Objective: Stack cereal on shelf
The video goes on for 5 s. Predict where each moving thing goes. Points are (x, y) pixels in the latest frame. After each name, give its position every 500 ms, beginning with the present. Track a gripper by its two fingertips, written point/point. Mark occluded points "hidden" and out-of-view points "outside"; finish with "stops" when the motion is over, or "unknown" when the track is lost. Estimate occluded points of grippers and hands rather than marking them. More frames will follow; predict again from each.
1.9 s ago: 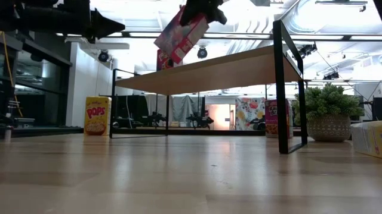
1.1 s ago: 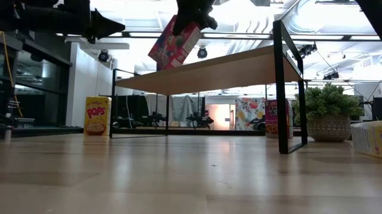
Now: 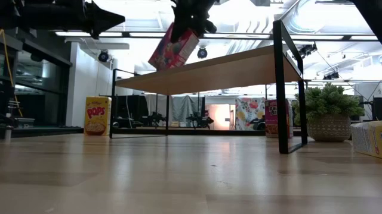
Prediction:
red Froot Loops cereal box: (174, 49) (166, 55) (165, 54) (166, 54) (167, 55) (162, 56) stops
robot's left gripper: (125, 19)/(125, 19) (125, 19)/(125, 19) (125, 19)/(125, 19) (125, 19)/(125, 19) (125, 19)/(125, 19) (125, 19)/(125, 19) (125, 19)/(125, 19) (125, 19)/(125, 19) (125, 20)/(125, 20) (125, 21)/(125, 21) (117, 45)/(120, 45)
robot's right gripper: (172, 42)/(180, 46) (166, 39)/(176, 45) (171, 24)/(180, 30) (197, 51)/(199, 51) (179, 62)/(179, 62) (173, 59)/(173, 59) (170, 56)/(170, 56) (183, 52)/(183, 52) (225, 46)/(225, 46) (250, 31)/(250, 31) (252, 32)/(252, 32)

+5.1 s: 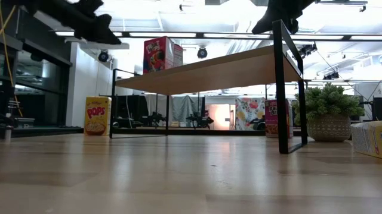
yellow Corn Pops cereal box: (97, 116) (97, 116) (97, 116) (97, 116) (97, 116) (97, 116) (97, 116) (97, 116) (95, 111) (112, 83) (161, 32)
robot's left gripper: (117, 45)/(122, 45) (112, 69)/(118, 72) (101, 92)/(98, 93) (105, 93)/(99, 93) (109, 95)/(103, 94) (107, 96)/(100, 96) (108, 101)/(101, 101) (104, 109)/(97, 109) (101, 109)/(97, 109) (106, 81)/(103, 82) (150, 24)/(151, 26)
robot's right gripper: (252, 33)/(252, 33) (251, 37)/(251, 37) (249, 46)/(249, 46) (250, 51)/(250, 51) stops

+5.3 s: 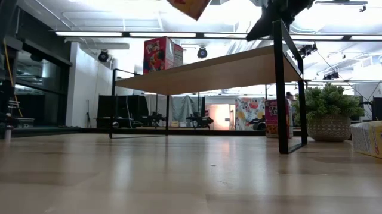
yellow Corn Pops cereal box: (190, 1) (184, 19) (178, 38) (177, 47) (179, 49) stops
robot's left gripper: outside (171, 3)/(167, 1) (174, 41)/(171, 40) (180, 43)/(176, 42) (185, 43)/(179, 44) (185, 40)/(179, 39) (185, 36)/(179, 36) (185, 36)/(180, 36) (183, 36)/(178, 36) (183, 36)/(176, 36) (183, 32)/(175, 33)
robot's right gripper: (245, 39)/(245, 39) (250, 28)/(250, 28) (250, 31)/(250, 31) stops

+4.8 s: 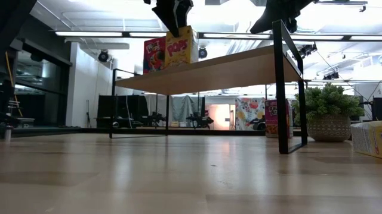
robot's left gripper: (184, 36)/(176, 36) (185, 14)/(180, 15) outside outside (138, 2)/outside (140, 8)/outside (140, 8)/outside (140, 8)/outside (140, 10)/(137, 0) (140, 11)/(137, 1) (141, 14)/(137, 4)
robot's right gripper: (250, 32)/(250, 32) (250, 32)/(250, 32) (251, 33)/(251, 33) (252, 35)/(252, 35) (248, 26)/(248, 26) outside outside outside (364, 118)/(364, 118) outside outside

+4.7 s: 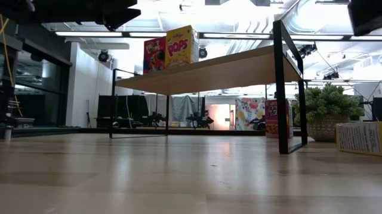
yellow Corn Pops cereal box: (368, 139) (368, 139) (368, 139) (368, 139) (367, 139) (370, 114) hidden hidden hidden hidden hidden
robot's right gripper: outside outside outside outside outside outside outside outside outside outside outside/(339, 3)

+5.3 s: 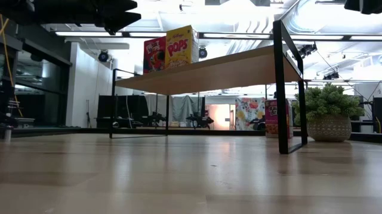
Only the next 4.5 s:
robot's left gripper: (141, 15)/(137, 5) (141, 17)/(137, 7) (144, 24)/(140, 14) (147, 29)/(145, 21) (140, 5)/outside outside outside outside stops
robot's right gripper: outside/(371, 10) outside outside outside outside outside outside outside outside outside

